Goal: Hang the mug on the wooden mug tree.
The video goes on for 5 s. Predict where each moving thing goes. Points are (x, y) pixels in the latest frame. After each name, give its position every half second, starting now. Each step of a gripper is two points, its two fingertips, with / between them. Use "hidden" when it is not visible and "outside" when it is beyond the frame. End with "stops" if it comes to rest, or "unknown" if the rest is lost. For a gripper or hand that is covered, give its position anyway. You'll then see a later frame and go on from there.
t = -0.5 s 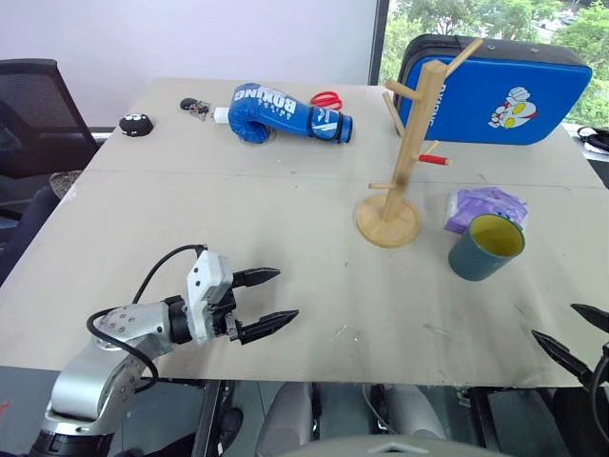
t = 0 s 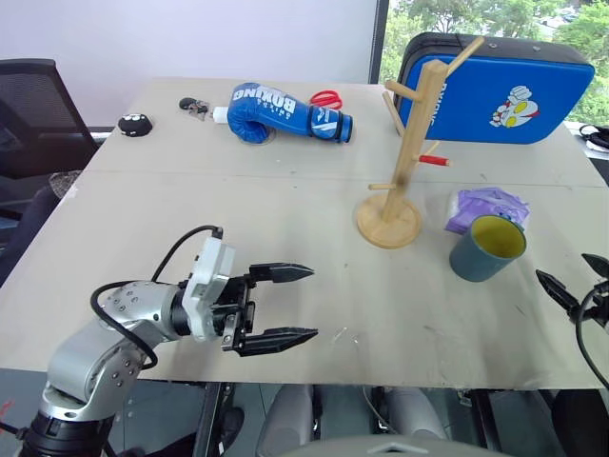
teal mug with yellow interior: (486, 248) (473, 247) (459, 247) (448, 247) (451, 249) (464, 248) (466, 247) (463, 248) (453, 248) (461, 217) (429, 194)
left gripper: (315, 272)/(319, 331) (314, 271)/(318, 331) (313, 270)/(317, 331) (311, 268)/(316, 329) (310, 268)/(316, 328) (309, 265)/(316, 324) (311, 259)/(319, 316) (312, 255)/(320, 312) (309, 259)/(318, 314) (286, 244)/(297, 294) (283, 237)/(296, 285)
right gripper: (581, 254)/(536, 270) (546, 246)/(515, 259) (510, 239)/(494, 247) (481, 232)/(476, 238) (484, 232)/(480, 237) (500, 233)/(497, 238) (501, 227)/(499, 231) (505, 234)/(484, 248) (481, 231)/(477, 237) (494, 189)/(490, 195) (455, 157)/(452, 164)

